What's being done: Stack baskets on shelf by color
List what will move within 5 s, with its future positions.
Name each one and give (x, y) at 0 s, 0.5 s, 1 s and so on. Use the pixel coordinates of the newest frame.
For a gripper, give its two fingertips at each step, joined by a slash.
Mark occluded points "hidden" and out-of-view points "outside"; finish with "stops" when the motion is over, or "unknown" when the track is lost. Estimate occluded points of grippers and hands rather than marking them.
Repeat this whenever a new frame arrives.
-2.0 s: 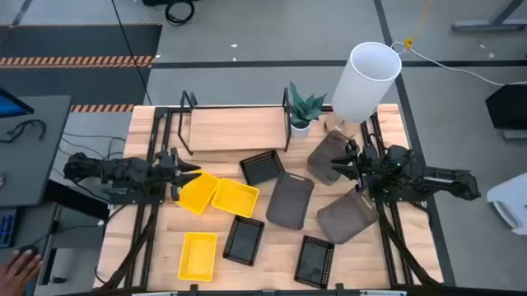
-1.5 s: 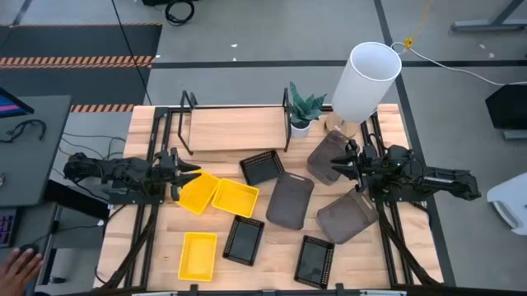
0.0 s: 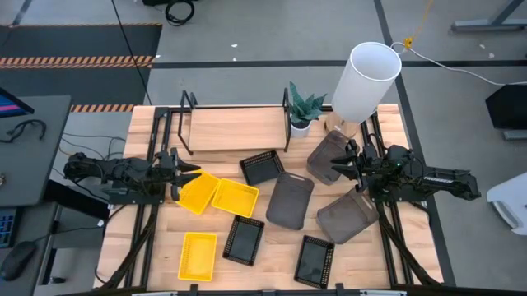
robot's right gripper: (331, 167)/(330, 161) (331, 167)/(330, 161) (331, 167)/(330, 161) (331, 167)/(330, 161) (332, 167)/(330, 161) (348, 158)/(345, 152) (345, 175)/(341, 169) (343, 167)/(339, 162) (321, 171)/(320, 166) (291, 186)/(291, 180) (269, 205)/(269, 198)

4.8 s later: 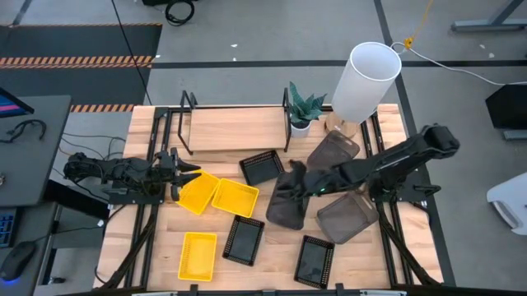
black perforated basket: (315, 261) (315, 261) (315, 261) (315, 261) (315, 261) (315, 261) (316, 262) (313, 264) (297, 263) (271, 258) (250, 250)
robot's right gripper: (275, 196)/(276, 190) (264, 222)/(264, 215) (258, 248)/(256, 241) (256, 259)/(253, 250) (291, 259)/(285, 249) (303, 262)/(296, 255) (306, 258)/(299, 253) (303, 257)/(302, 257) (283, 256)/(282, 255) (256, 245)/(255, 245) (236, 237)/(236, 237)

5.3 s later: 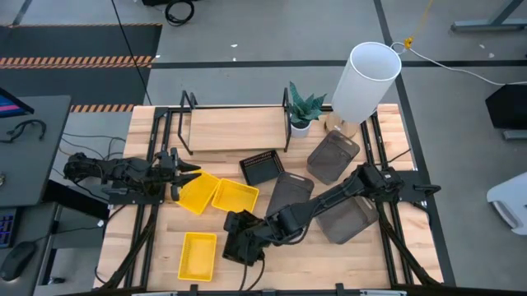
black perforated basket: (246, 242) (250, 242) (256, 248) stops
black perforated basket: (244, 240) (249, 241) (256, 247) stops
robot's right gripper: (232, 230)/(232, 230) (238, 232)/(237, 232) (243, 244)/(243, 244) (246, 246)/(245, 245) (249, 246)/(243, 245) (259, 250)/(253, 247) (274, 262)/(267, 260) (274, 263)/(268, 261) stops

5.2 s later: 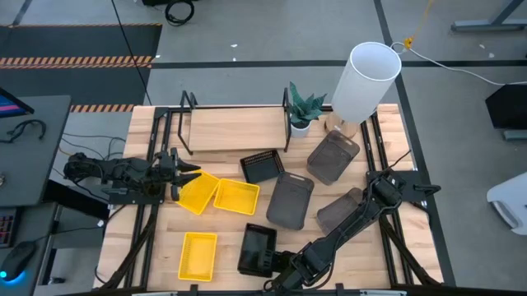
robot's right gripper: (273, 263)/(272, 263) (276, 263)/(276, 263) (277, 263)/(273, 262) (270, 262)/(266, 260) (252, 226)/(249, 223) (261, 211)/(258, 206) (266, 200)/(264, 195) (263, 185)/(261, 176) (264, 182)/(261, 173) (266, 183)/(263, 174) (268, 180)/(266, 173)

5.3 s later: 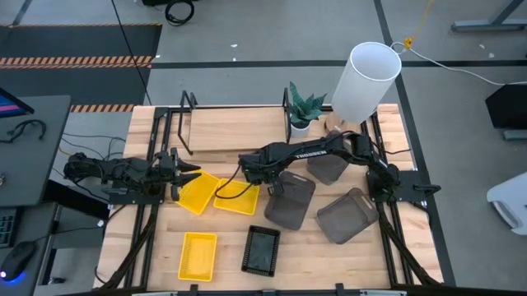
black perforated basket: (262, 167) (262, 166) (265, 163) (263, 158) (263, 169) (263, 198) (259, 234) (262, 254) (264, 259) (266, 259) (265, 252)
robot's right gripper: (268, 177)/(267, 175) (270, 177)/(270, 176) (272, 176)/(272, 175) (271, 174)/(271, 174) (272, 186)/(271, 186) (272, 213)/(272, 213) (272, 250)/(272, 250) (277, 264)/(277, 264) (277, 265)/(277, 265) (278, 258)/(278, 258) (279, 253)/(277, 252)

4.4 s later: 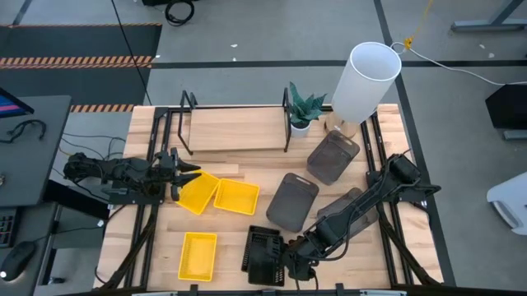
black perforated basket: (266, 260) (265, 253) (263, 247) stops
robot's right gripper: (279, 261)/(279, 261) (279, 253)/(277, 253) (277, 249)/(274, 249) (277, 250)/(274, 249) (278, 250)/(274, 249) (278, 248)/(274, 247) (276, 247)/(271, 245) (278, 250)/(272, 247) (274, 258)/(269, 255) (260, 272)/(257, 265) (259, 271)/(257, 264)

